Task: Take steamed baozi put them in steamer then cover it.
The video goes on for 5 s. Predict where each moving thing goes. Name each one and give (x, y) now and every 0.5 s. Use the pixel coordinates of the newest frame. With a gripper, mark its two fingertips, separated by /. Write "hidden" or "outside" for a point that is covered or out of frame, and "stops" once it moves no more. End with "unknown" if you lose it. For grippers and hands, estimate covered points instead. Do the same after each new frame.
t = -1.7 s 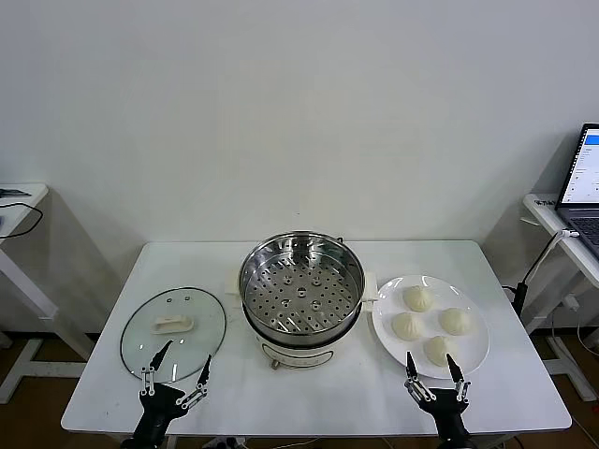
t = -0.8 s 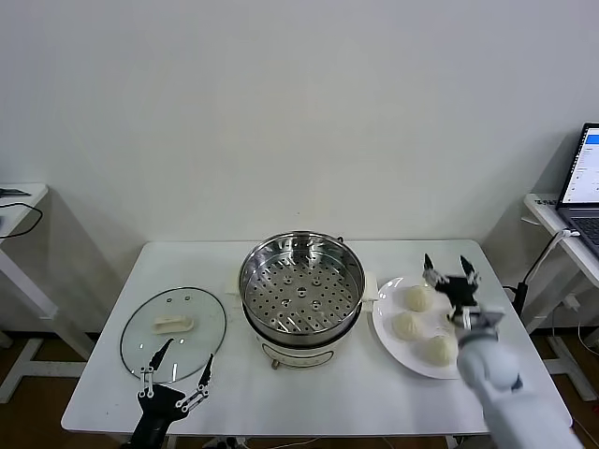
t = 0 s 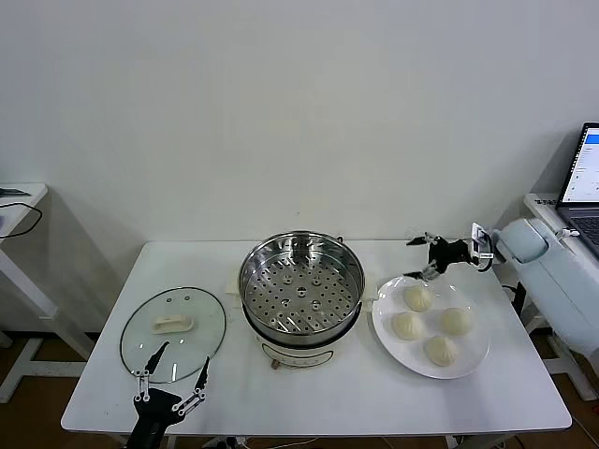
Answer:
white baozi: (417, 298) (417, 298) (416, 298) (404, 271) (359, 231) (311, 237) (299, 255) (297, 264) stops
robot's left gripper: (165, 345)/(208, 361) (162, 349)/(205, 364) (158, 351)/(202, 365) (159, 350)/(203, 364) (157, 348)/(201, 362) (155, 349)/(199, 362) (150, 350)/(195, 362) stops
robot's right gripper: (416, 261)/(418, 291) (420, 281)/(430, 310) (418, 288)/(426, 310) (397, 247)/(412, 269) (325, 215)/(353, 230) (294, 243)/(324, 248) (289, 259)/(319, 262) (286, 265)/(318, 268) (310, 240)/(343, 254) (391, 252)/(411, 282) (409, 295)/(423, 326)

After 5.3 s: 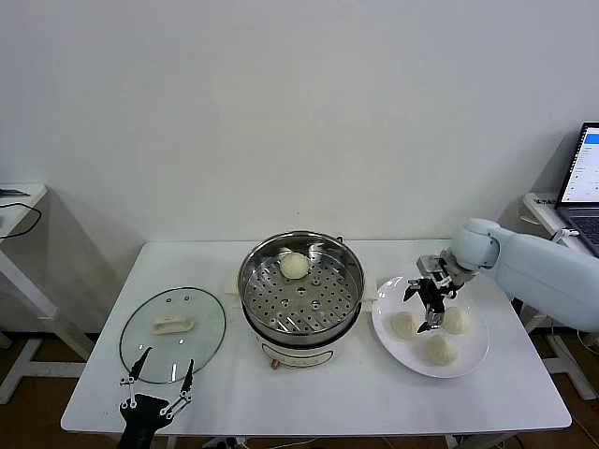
white baozi: (407, 326) (407, 326) (403, 314) (381, 297) (331, 294) (281, 291) (269, 297) stops
robot's right gripper: (410, 305)/(422, 336) (406, 311)/(416, 340) (405, 307)/(413, 330) (379, 252)/(391, 274) (307, 255)/(322, 278) (272, 279)/(286, 302) (269, 285)/(282, 310) (289, 261)/(308, 292) (396, 251)/(416, 282) (435, 306)/(457, 337) (434, 328)/(453, 360)

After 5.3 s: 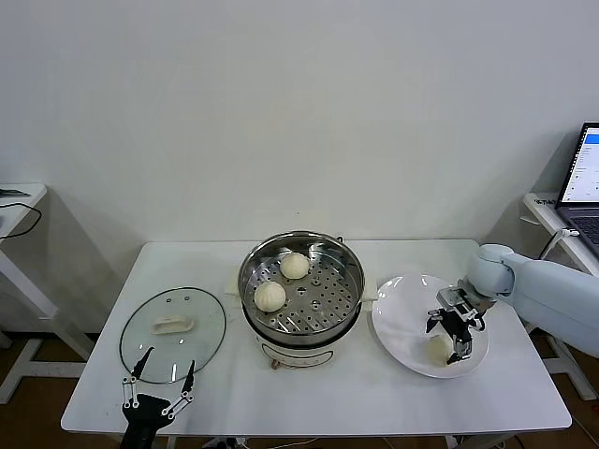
white baozi: (441, 350) (436, 333) (412, 316) (360, 300) (318, 292) (316, 312) (313, 318) stops
robot's left gripper: (150, 350)/(194, 363) (148, 348)/(192, 361) (149, 345)/(193, 358) (142, 345)/(187, 358) (136, 341)/(182, 354) (134, 341)/(180, 353) (131, 341)/(178, 352) (133, 341)/(179, 353) stops
robot's right gripper: (434, 335)/(454, 366) (434, 333)/(450, 359) (397, 269)/(418, 291) (325, 262)/(353, 270) (308, 299)/(338, 296) (306, 318)/(336, 311) (298, 320)/(335, 312) (333, 254)/(369, 270) (425, 248)/(443, 279) (455, 289)/(469, 320) (456, 304)/(467, 334)

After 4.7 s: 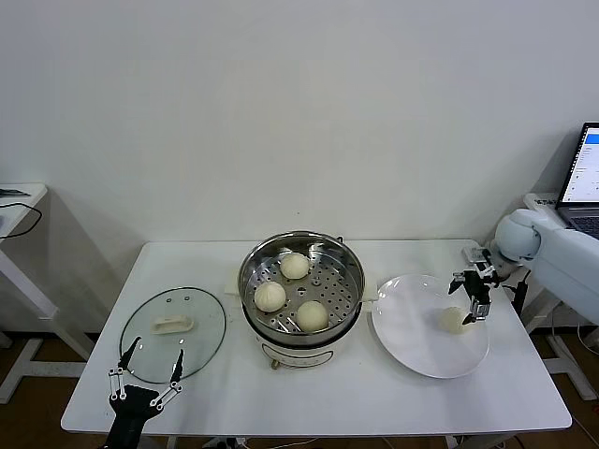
white baozi: (455, 321) (455, 321) (454, 314) (429, 277) (365, 258) (340, 268) (336, 274) (334, 279) (332, 283) stops
robot's left gripper: (137, 340)/(182, 353) (137, 342)/(183, 354) (137, 340)/(183, 352) (141, 338)/(186, 351) (146, 337)/(190, 350) (144, 337)/(189, 351) (142, 339)/(186, 352) (139, 338)/(184, 351) (141, 334)/(185, 347) (140, 323)/(184, 337) (129, 314)/(167, 330)
robot's right gripper: (456, 297)/(469, 327) (456, 306)/(467, 337) (457, 309)/(465, 333) (427, 263)/(439, 287) (357, 246)/(373, 271) (337, 259)/(353, 282) (334, 269)/(349, 290) (329, 269)/(349, 295) (316, 246)/(335, 278) (334, 156)/(319, 193) (417, 178)/(382, 195)

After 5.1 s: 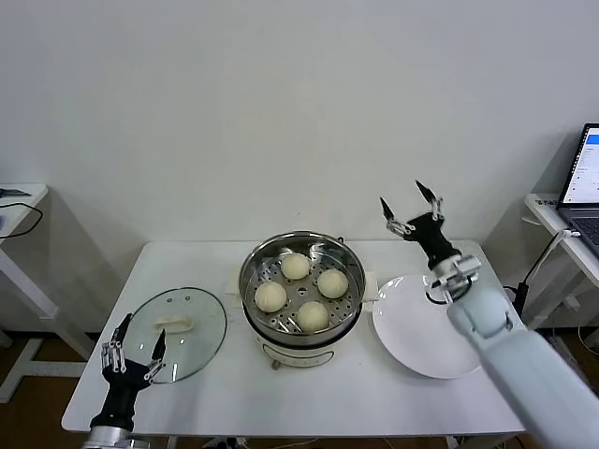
glass lid with white handle: (173, 334) (173, 334) (173, 334) (173, 334) (173, 334) (173, 334) (166, 332) (141, 298) (182, 263) (254, 261) (295, 272)
robot's left gripper: (130, 316)/(165, 332) (143, 326)/(162, 344) (155, 318)/(167, 337) (161, 307)/(173, 326) (164, 299)/(174, 318) (167, 300)/(174, 314) (166, 307)/(168, 310) (132, 278)/(134, 281) (161, 222)/(164, 225) (258, 228)/(261, 232) (291, 236)/(292, 240)
robot's right gripper: (427, 190)/(391, 204) (458, 245)/(420, 247) (459, 270)/(422, 270) (457, 277)/(419, 277) (455, 279)/(418, 279) (455, 278)/(417, 278) (454, 280)/(416, 279) (452, 280)/(415, 279) (462, 287)/(423, 285) (468, 296)/(430, 293) (466, 297)/(428, 294)

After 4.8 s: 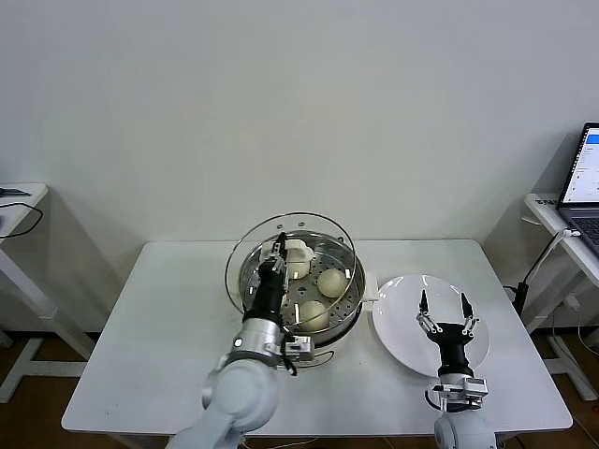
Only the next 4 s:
glass lid with white handle: (290, 269) (303, 275) (302, 280) stops
robot's left gripper: (283, 234)/(284, 238) (300, 240)/(301, 243) (303, 246)/(303, 250) (303, 249)/(303, 253) (301, 250)/(301, 253) (299, 243)/(299, 260) (298, 247)/(300, 274) (266, 245)/(282, 273) (185, 257)/(223, 276)

